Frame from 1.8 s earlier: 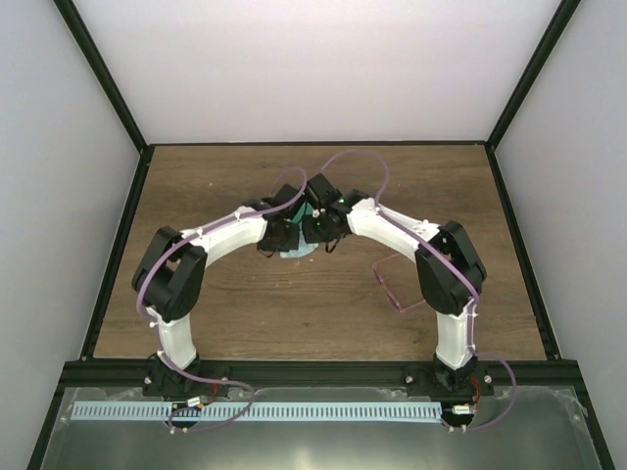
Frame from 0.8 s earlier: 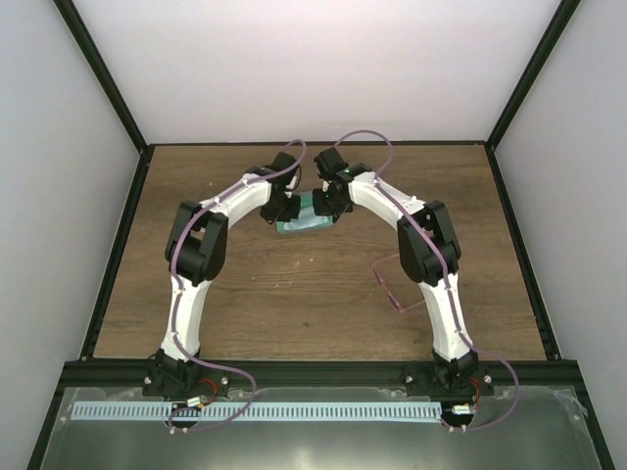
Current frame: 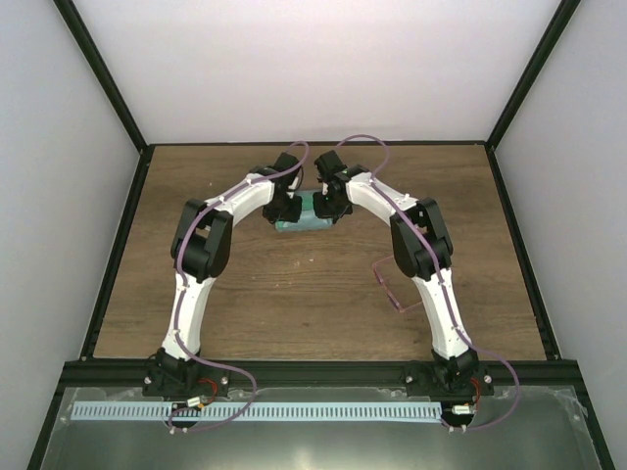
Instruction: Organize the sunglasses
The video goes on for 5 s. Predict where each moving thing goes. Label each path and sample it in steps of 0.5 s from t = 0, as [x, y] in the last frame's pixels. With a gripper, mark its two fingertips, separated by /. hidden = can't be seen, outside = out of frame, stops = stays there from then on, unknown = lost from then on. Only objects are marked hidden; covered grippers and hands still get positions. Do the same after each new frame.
robot's left gripper: [282, 218]/[293, 219] [277, 214]/[293, 215] [283, 214]/[298, 214] [295, 219]/[309, 218] [281, 215]/[296, 216] [267, 204]/[283, 203] [271, 200]/[287, 200] [329, 224]/[352, 233] [353, 259]/[376, 265] [350, 271]/[372, 276] [352, 275]/[373, 280]
robot's right gripper: [323, 215]/[327, 214] [319, 208]/[324, 208] [316, 221]/[316, 221] [319, 223]/[319, 223] [319, 223]/[319, 223] [317, 224]/[317, 224] [318, 209]/[322, 210] [393, 238]/[411, 249] [411, 285]/[426, 299] [409, 297]/[426, 311] [414, 301]/[419, 305]

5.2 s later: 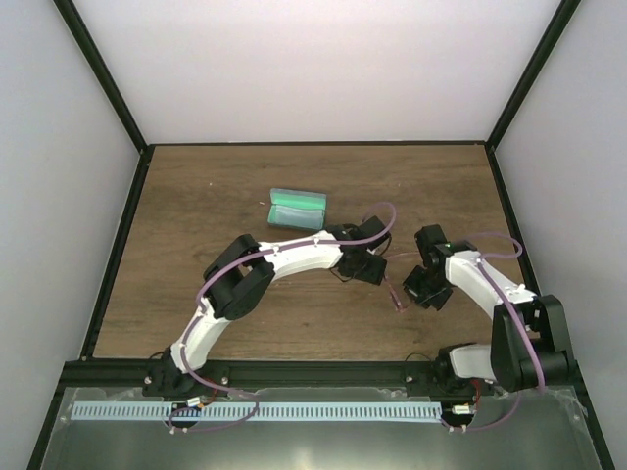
robot's left gripper: [359, 273]/[380, 278] [371, 264]/[392, 270] [370, 263]/[392, 268] [364, 263]/[386, 269] [346, 262]/[373, 273] [350, 264]/[378, 276] [349, 274]/[377, 286] stops
robot's right gripper: [414, 300]/[417, 302] [403, 294]/[404, 294] [392, 281]/[405, 287] [410, 260]/[429, 266] [425, 258]/[445, 264] [420, 263]/[434, 267] [413, 259]/[434, 269] [406, 260]/[432, 269] [403, 268]/[425, 276] [407, 270]/[419, 274] [400, 272]/[412, 276]

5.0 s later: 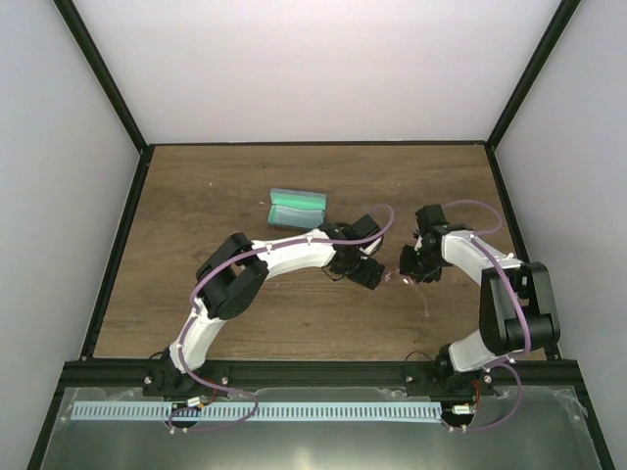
pink sunglasses: [402, 285] [392, 285] [387, 288] [386, 293] [388, 295] [390, 293] [391, 293] [390, 292] [392, 293] [394, 293] [401, 287]
robot's left gripper: [350, 271]/[377, 283] [350, 270]/[376, 281] [348, 269]/[374, 280] [348, 271]/[374, 281] [356, 279]/[382, 291] [352, 282]/[378, 295] [344, 286]/[370, 300] [321, 296]/[348, 310] stops
robot's right gripper: [401, 272]/[411, 276] [392, 268]/[410, 274] [391, 279]/[408, 282] [396, 281]/[403, 282] [391, 275]/[396, 276] [386, 273]/[399, 278] [376, 279]/[395, 285] [381, 287]/[391, 289] [373, 275]/[403, 283] [381, 290]/[406, 294] [393, 288]/[403, 290]

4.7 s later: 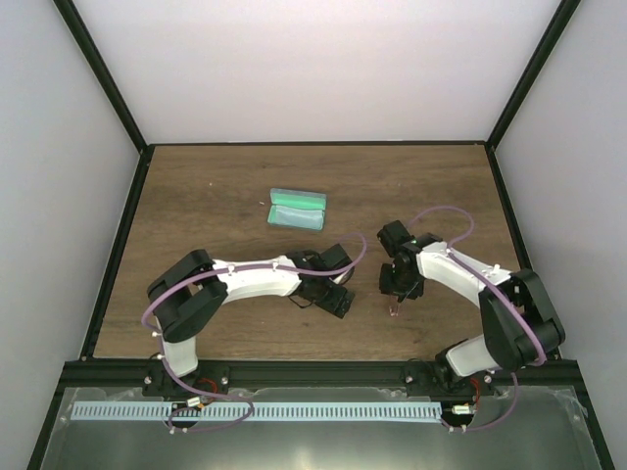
teal glasses case: [297, 209] [297, 209] [297, 209] [297, 209] [297, 209] [297, 209] [297, 209] [297, 209] [297, 210] [298, 211] [309, 228]
light blue cleaning cloth: [296, 217] [296, 217] [296, 217] [296, 217] [296, 217] [296, 217] [296, 217] [296, 217] [298, 218] [299, 219] [312, 233]
pink sunglasses: [396, 293] [404, 284] [408, 282] [407, 281] [408, 282] [407, 280] [403, 272] [397, 254] [395, 253] [394, 252] [390, 252]
robot's left gripper: [321, 296]/[348, 310] [318, 297]/[344, 311] [307, 293]/[332, 309] [296, 289]/[322, 304] [296, 290]/[321, 304] [299, 283]/[324, 298] [270, 240]/[297, 245] [236, 216]/[250, 213] [255, 184]/[267, 175] [281, 191]/[293, 183] [281, 224]/[295, 218]
robot's right gripper: [387, 291]/[401, 294] [400, 274]/[410, 275] [401, 282]/[417, 278] [379, 268]/[401, 268] [398, 279]/[418, 281] [405, 281]/[412, 282] [399, 265]/[405, 266] [393, 252]/[399, 253] [392, 255]/[399, 255] [391, 252]/[398, 253] [386, 250]/[392, 251]

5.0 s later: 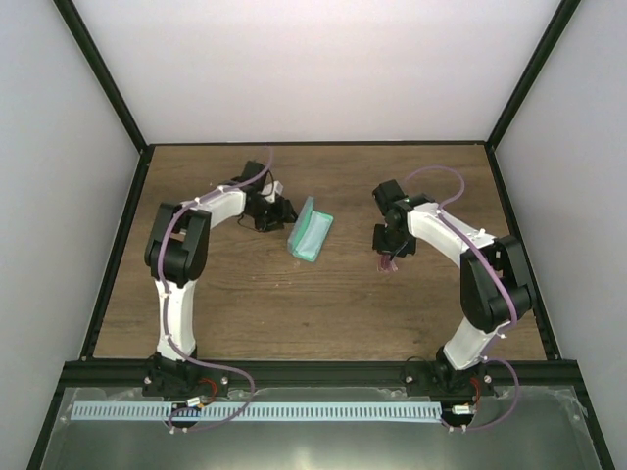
pink sunglasses: [389, 252] [361, 233] [329, 235] [322, 239] stops
robot's left gripper: [284, 227]/[298, 221] [288, 237]/[303, 232] [287, 240]/[302, 235] [287, 240]/[302, 235] [287, 241]/[302, 236] [287, 241]/[302, 236] [287, 241]/[302, 236] [286, 241]/[302, 236] [286, 240]/[302, 236] [286, 240]/[301, 236] [279, 236]/[296, 232]
robot's right gripper: [385, 251]/[392, 252] [361, 231]/[367, 233] [320, 234]/[326, 236] [321, 239]/[327, 240] [322, 239]/[328, 241] [319, 240]/[330, 243] [324, 223]/[332, 226] [320, 233]/[327, 236] [323, 226]/[331, 229] [324, 222]/[331, 225] [322, 221]/[329, 225]

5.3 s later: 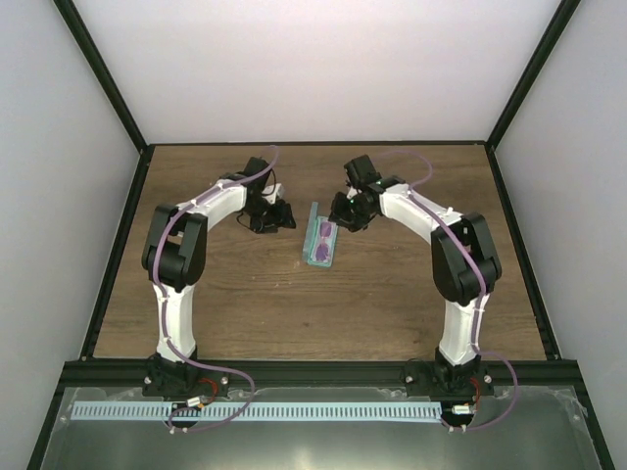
robot's left gripper: [277, 230]/[294, 226] [288, 229]/[306, 227] [296, 233]/[315, 232] [300, 244]/[320, 243] [239, 208]/[270, 205] [184, 214]/[219, 209] [169, 220]/[202, 212] [169, 226]/[203, 220] [175, 215]/[210, 213] stops
robot's right gripper: [330, 220]/[337, 223] [337, 245]/[344, 249] [336, 246]/[342, 249] [334, 244]/[341, 247] [354, 213]/[384, 219] [417, 223]/[452, 231] [425, 210]/[460, 218] [416, 219]/[451, 222] [412, 216]/[448, 215] stops

